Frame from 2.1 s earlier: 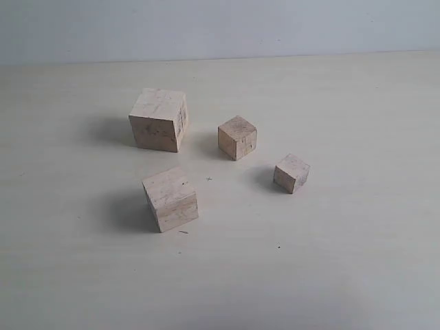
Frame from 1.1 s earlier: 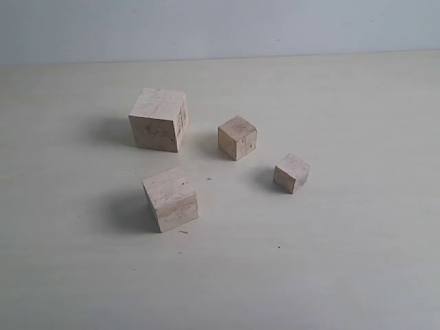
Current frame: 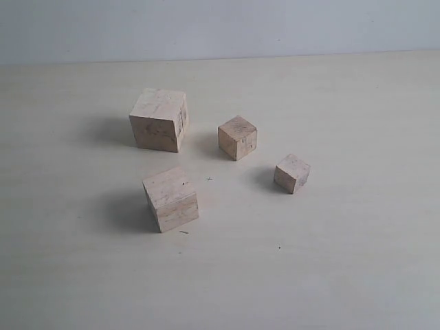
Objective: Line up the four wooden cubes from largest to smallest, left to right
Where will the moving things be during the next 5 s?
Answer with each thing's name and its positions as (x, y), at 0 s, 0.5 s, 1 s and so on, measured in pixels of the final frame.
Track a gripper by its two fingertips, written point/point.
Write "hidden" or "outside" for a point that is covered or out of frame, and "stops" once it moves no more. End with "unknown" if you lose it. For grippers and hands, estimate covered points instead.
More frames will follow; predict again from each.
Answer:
largest wooden cube: (159, 120) (159, 120) (159, 120) (159, 120) (159, 120) (159, 120) (159, 120) (141, 104) (94, 138) (99, 164) (106, 181)
robot's right gripper: outside (243, 83)/(243, 83) (230, 35)/(238, 28) (191, 57)/(238, 37) (173, 67)/(213, 39) (150, 120)/(169, 83) (157, 130)/(174, 92) (143, 113)/(154, 80) (87, 149)/(95, 108) (89, 175)/(101, 139) (107, 197)/(114, 160)

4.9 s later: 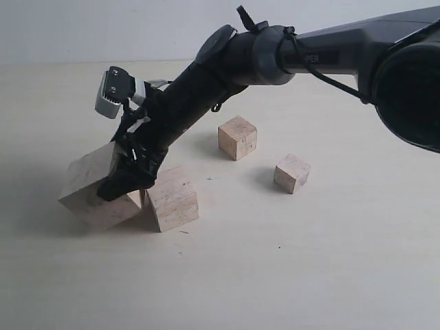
largest wooden cube: (100, 186) (133, 162) (137, 156) (135, 155) (141, 153) stops
second-largest wooden cube: (172, 198) (182, 196) (184, 196) (184, 196) (184, 196) (185, 198) (188, 199) stops
robot's right gripper: (100, 198)/(108, 161) (143, 168)/(152, 136) (140, 174)/(148, 142) (142, 168)/(152, 135) (149, 167)/(158, 133) (152, 169)/(159, 133) (149, 156)/(160, 111) (157, 134)/(177, 95) (167, 191)/(194, 148) (178, 195)/(206, 149) (171, 203)/(202, 160)

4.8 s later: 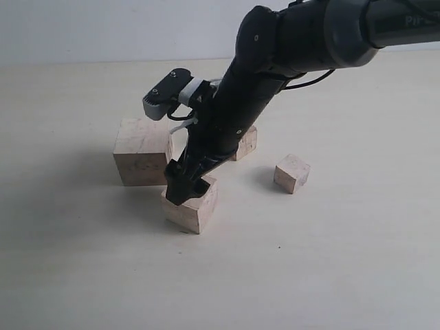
second-largest wooden cube: (189, 199) (189, 199) (199, 182) (208, 164) (214, 151) (202, 154) (192, 157) (188, 157) stops
robot's right gripper: (171, 199)/(202, 156) (171, 209)/(202, 166) (190, 212)/(210, 179) (205, 190)/(218, 157) (220, 168)/(223, 137) (202, 175)/(201, 143) (198, 173)/(199, 142) (194, 172)/(196, 141) (190, 176)/(194, 141) (192, 144)/(200, 108) (232, 109)/(250, 78)

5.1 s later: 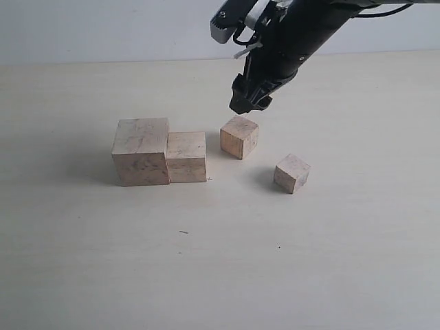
second-smallest wooden cube: (239, 137) (239, 137) (239, 137) (238, 136) (247, 126) (244, 127) (239, 132) (233, 142) (227, 152) (224, 157) (223, 158)
robot's right gripper: (234, 109)/(255, 79) (231, 130)/(253, 103) (232, 145)/(253, 120) (235, 147)/(254, 130) (252, 139)/(263, 115) (259, 137)/(258, 112) (243, 158)/(241, 134) (241, 168)/(240, 145) (236, 166)/(236, 142) (231, 170)/(231, 147) (233, 172)/(232, 149)

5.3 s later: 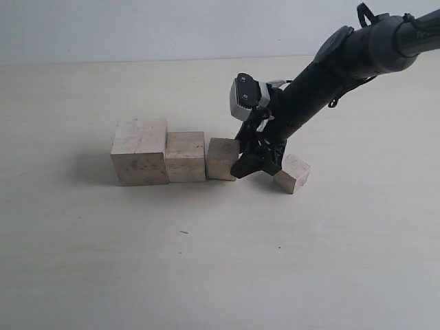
smallest wooden cube: (291, 173) (291, 173) (291, 173) (291, 173) (291, 173) (291, 173) (290, 173) (290, 173) (281, 154) (269, 134) (251, 154)
robot's right gripper: (234, 175)/(234, 151) (236, 154)/(237, 128) (245, 154)/(250, 129) (237, 150)/(245, 126) (252, 121)/(266, 99) (311, 95)/(337, 82) (285, 169)/(308, 154) (286, 186)/(308, 171) (289, 165)/(304, 150) (279, 145)/(279, 123) (261, 168)/(258, 149)

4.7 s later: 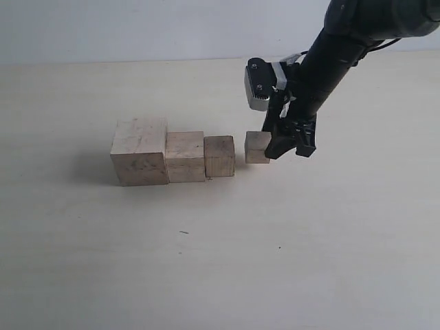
smallest wooden cube: (258, 147) (246, 158) stops
robot's right gripper: (271, 157)/(267, 136) (255, 168)/(253, 150) (255, 169)/(253, 150) (254, 157)/(255, 130) (270, 145)/(279, 118) (267, 153)/(277, 127) (262, 150)/(273, 125) (260, 149)/(272, 125) (275, 105)/(288, 98) (283, 48)/(284, 48) (343, 6)/(343, 6)

